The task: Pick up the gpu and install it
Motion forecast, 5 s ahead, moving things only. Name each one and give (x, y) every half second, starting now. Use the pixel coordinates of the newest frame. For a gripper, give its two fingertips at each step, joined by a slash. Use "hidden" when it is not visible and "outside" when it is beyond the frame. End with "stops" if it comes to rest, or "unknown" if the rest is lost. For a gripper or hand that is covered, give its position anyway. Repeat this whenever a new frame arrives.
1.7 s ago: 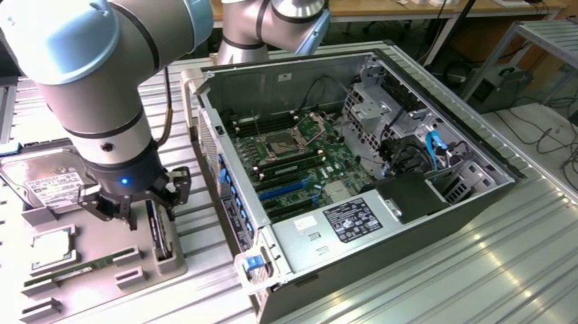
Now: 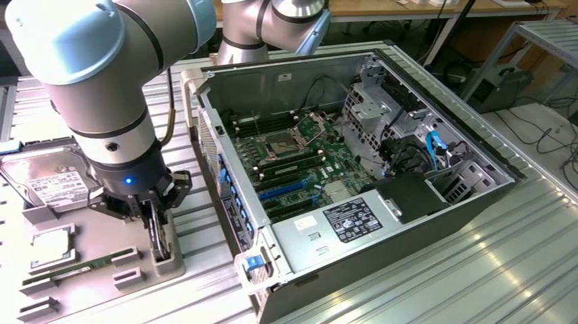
graphics card: (158, 231) (158, 231) (158, 231) (157, 230) (157, 228) (156, 227) (155, 225) (154, 223) (152, 221) (151, 218) (150, 215)
gripper: (164, 221)/(150, 224) (164, 221)/(151, 224) (164, 221)/(151, 224) (163, 218)/(150, 221) (163, 217)/(150, 220) (163, 216)/(150, 219) (162, 215)/(149, 218) (161, 213)/(148, 216) (161, 210)/(147, 213) stops

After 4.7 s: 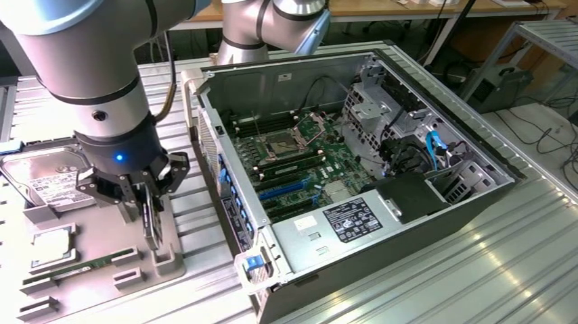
graphics card: (151, 217) (149, 214) (148, 210) (147, 207) (145, 203) (143, 198) (140, 193) (140, 189) (138, 185) (137, 183) (136, 180)
gripper: (160, 208)/(146, 211) (159, 205)/(145, 209) (158, 204)/(145, 207) (157, 200)/(143, 203) (155, 194)/(141, 197) (153, 188)/(138, 191) (152, 185)/(136, 188) (151, 182)/(136, 185) (150, 178)/(134, 181) (149, 176)/(133, 179) (148, 173)/(132, 177)

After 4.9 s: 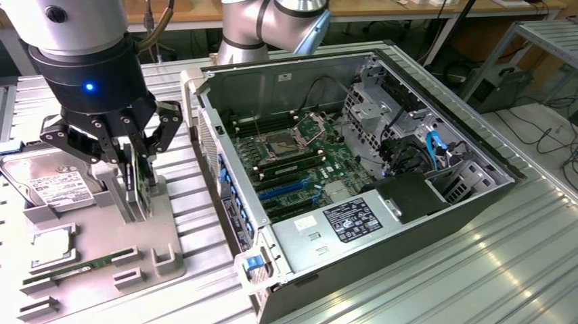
graphics card: (136, 181) (135, 178) (134, 176) (133, 172) (131, 168) (130, 165) (129, 163) (128, 159) (126, 154) (123, 147) (121, 142)
gripper: (148, 174)/(132, 177) (147, 172)/(131, 175) (147, 169)/(130, 172) (146, 167)/(129, 170) (144, 163)/(127, 166) (143, 159)/(126, 162) (143, 157)/(125, 160) (142, 154)/(124, 157) (140, 149)/(122, 152) (138, 142)/(119, 145) (136, 137)/(117, 140)

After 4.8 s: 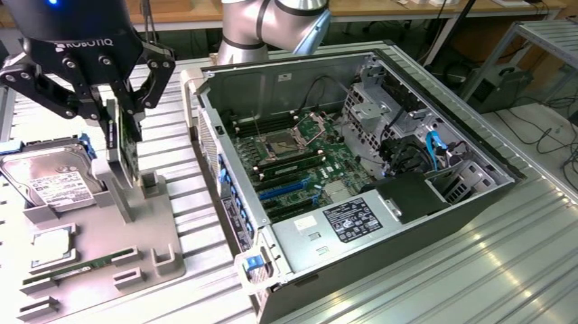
graphics card: (121, 143) (120, 139) (117, 133) (115, 126) (113, 123) (116, 122) (120, 121) (124, 120) (129, 119) (135, 118) (141, 116)
gripper: (136, 139)/(118, 141) (135, 134)/(116, 137) (134, 131)/(115, 134) (131, 122)/(111, 125) (130, 119)/(110, 122) (131, 119)/(111, 121) (136, 118)/(116, 121) (139, 117)/(119, 120) (144, 116)/(125, 119) (149, 116)/(129, 118) (154, 115)/(135, 117)

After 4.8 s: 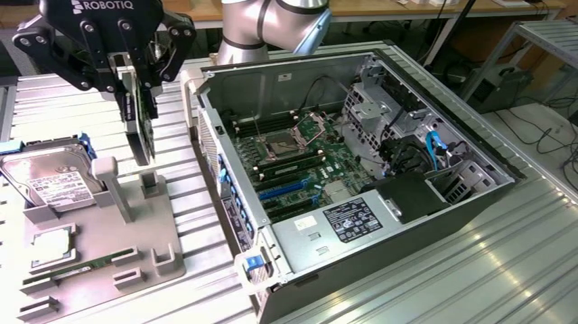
graphics card: (138, 117) (145, 116) (151, 114) (158, 113) (166, 112) (175, 110) (183, 109) (189, 107) (195, 107) (200, 106) (204, 105)
gripper: (152, 115)/(132, 118) (157, 114)/(138, 117) (163, 113)/(144, 116) (170, 112)/(151, 115) (178, 111)/(159, 113) (183, 110)/(165, 112) (191, 109)/(173, 111) (197, 108)/(179, 110) (202, 107)/(185, 109) (207, 106)/(190, 108) (212, 105)/(195, 107)

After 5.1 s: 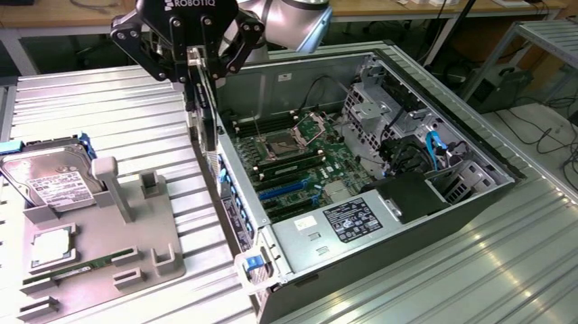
graphics card: (205, 104) (212, 104) (218, 103) (225, 102) (232, 100) (239, 99) (246, 98) (252, 98) (257, 97) (261, 97) (264, 97)
gripper: (212, 105)/(195, 107) (217, 104)/(200, 107) (223, 103)/(207, 105) (229, 102)/(212, 104) (235, 101)/(219, 103) (241, 100)/(226, 102) (247, 99)/(232, 101) (253, 98)/(238, 100) (259, 97)/(243, 99) (262, 97)/(246, 99) (264, 96)/(249, 98)

